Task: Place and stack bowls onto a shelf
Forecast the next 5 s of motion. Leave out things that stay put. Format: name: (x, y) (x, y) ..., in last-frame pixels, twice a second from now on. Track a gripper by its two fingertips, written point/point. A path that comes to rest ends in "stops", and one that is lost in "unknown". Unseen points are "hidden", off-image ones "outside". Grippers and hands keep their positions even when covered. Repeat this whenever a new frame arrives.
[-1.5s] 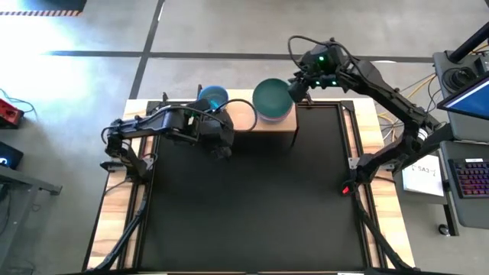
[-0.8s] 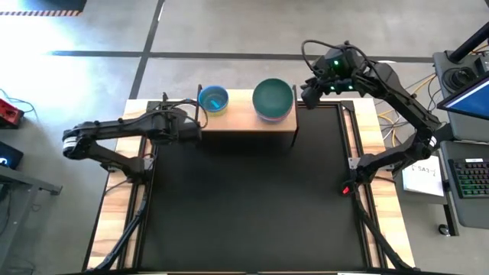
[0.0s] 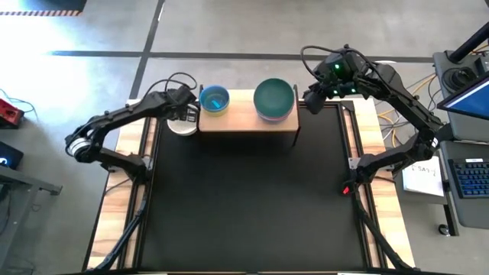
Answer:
white bowl: (184, 121) (185, 121) (186, 121) (186, 116) (187, 112) (181, 94) (182, 75) (228, 91) (260, 106) (274, 95) (273, 98)
left gripper: (198, 109)/(188, 121) (196, 113)/(187, 123) (193, 118)/(186, 126) (194, 112)/(189, 118) (194, 107)/(191, 110) (190, 90)/(188, 92) (189, 73)/(186, 76) (216, 84)/(214, 87) (249, 94)/(247, 97) (264, 83)/(261, 86) (264, 84)/(261, 88)

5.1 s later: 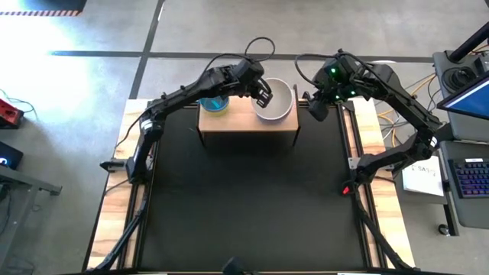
left gripper: (264, 84)/(261, 89) (261, 84)/(253, 91) (257, 83)/(246, 93) (231, 105)/(227, 114) (206, 127)/(208, 135) (197, 143)/(202, 150) (196, 150)/(201, 156) (193, 152)/(198, 157) stops
right gripper: (309, 108)/(305, 99) (310, 110)/(306, 102) (310, 112)/(306, 104) (318, 119)/(317, 112) (327, 126)/(327, 119) (326, 131)/(327, 125) (320, 133)/(322, 126) (317, 131)/(319, 125) stops

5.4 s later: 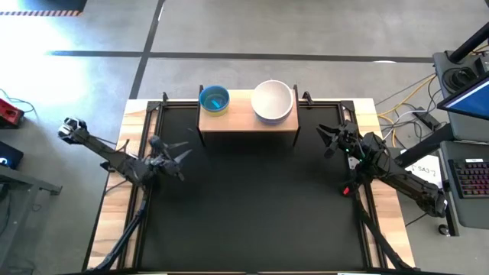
left gripper: (189, 142)/(192, 150) (183, 139)/(188, 147) (182, 139)/(186, 145) (178, 127)/(183, 133) (175, 122)/(180, 128) stops

